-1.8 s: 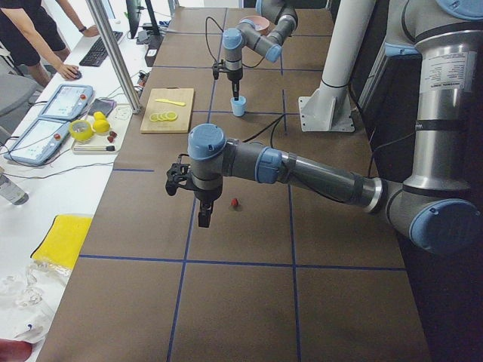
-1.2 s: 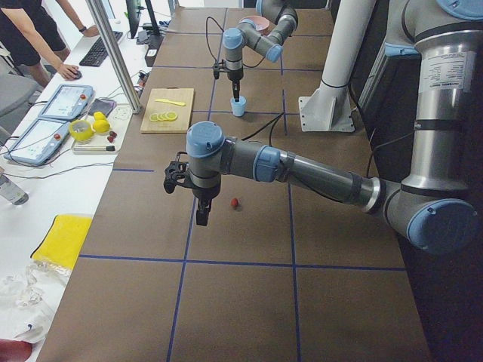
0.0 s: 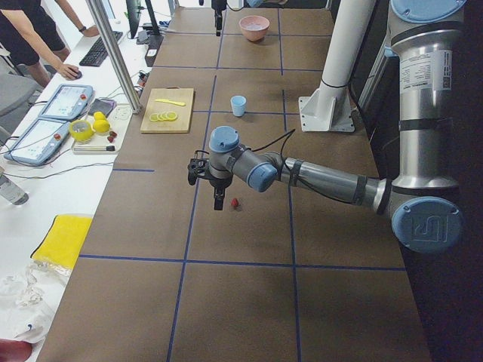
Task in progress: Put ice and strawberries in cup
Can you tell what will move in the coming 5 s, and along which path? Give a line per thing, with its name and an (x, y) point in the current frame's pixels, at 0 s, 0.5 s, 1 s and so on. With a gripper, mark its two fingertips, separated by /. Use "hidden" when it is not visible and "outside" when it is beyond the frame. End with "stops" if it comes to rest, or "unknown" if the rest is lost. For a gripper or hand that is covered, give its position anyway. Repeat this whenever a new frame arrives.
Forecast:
red strawberry: (235, 203) (235, 203) (235, 203) hidden hidden hidden (235, 203) (235, 203) (236, 194) (239, 166) (239, 123)
robot's left gripper: (218, 209)/(220, 188) (225, 211)/(224, 191) (227, 214)/(225, 196) (228, 212)/(226, 194) (230, 212)/(228, 194) (235, 213)/(232, 195) (237, 213)/(234, 195) (236, 209)/(234, 199) (236, 204)/(235, 197) (239, 173)/(238, 167) (241, 127)/(240, 122)
robot's right gripper: (217, 37)/(216, 28) (216, 22)/(214, 14) (218, 17)/(215, 9) (218, 16)/(215, 8) (218, 16)/(215, 8) (218, 16)/(215, 8) (219, 15)/(216, 8) (220, 15)/(217, 7) (220, 15)/(218, 7) (223, 14)/(220, 6) (228, 5)/outside

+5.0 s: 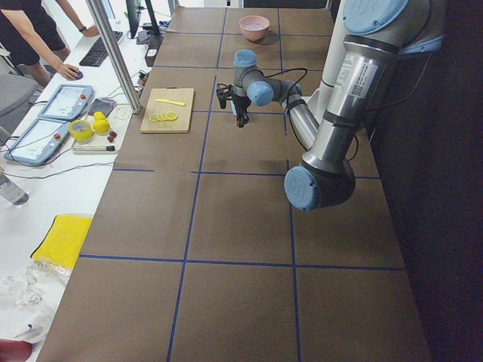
red strawberry: (239, 123) (240, 111) (242, 100) hidden hidden hidden hidden hidden hidden hidden hidden
robot's left gripper: (241, 128)/(239, 122) (247, 104)/(245, 100) (245, 97)/(243, 93) (243, 99)/(241, 95) (242, 99)/(240, 95) (240, 100)/(238, 95) (239, 101)/(235, 93) (232, 102)/(227, 91) (220, 114)/(217, 101) (205, 135)/(205, 121) (187, 172)/(192, 155)
robot's right gripper: (228, 5)/outside (230, 5)/outside (232, 6)/(230, 0) (232, 6)/(230, 0) (232, 6)/(230, 0) (232, 6)/(230, 0) (232, 6)/(230, 0) (233, 7)/(231, 1) (235, 5)/(234, 1) outside outside

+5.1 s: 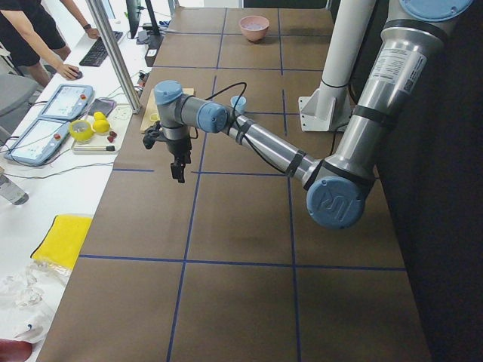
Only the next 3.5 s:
robot's left gripper: (182, 184)/(189, 166) (170, 239)/(179, 214) (185, 272)/(191, 243) (201, 267)/(205, 238) (206, 272)/(209, 244) stops

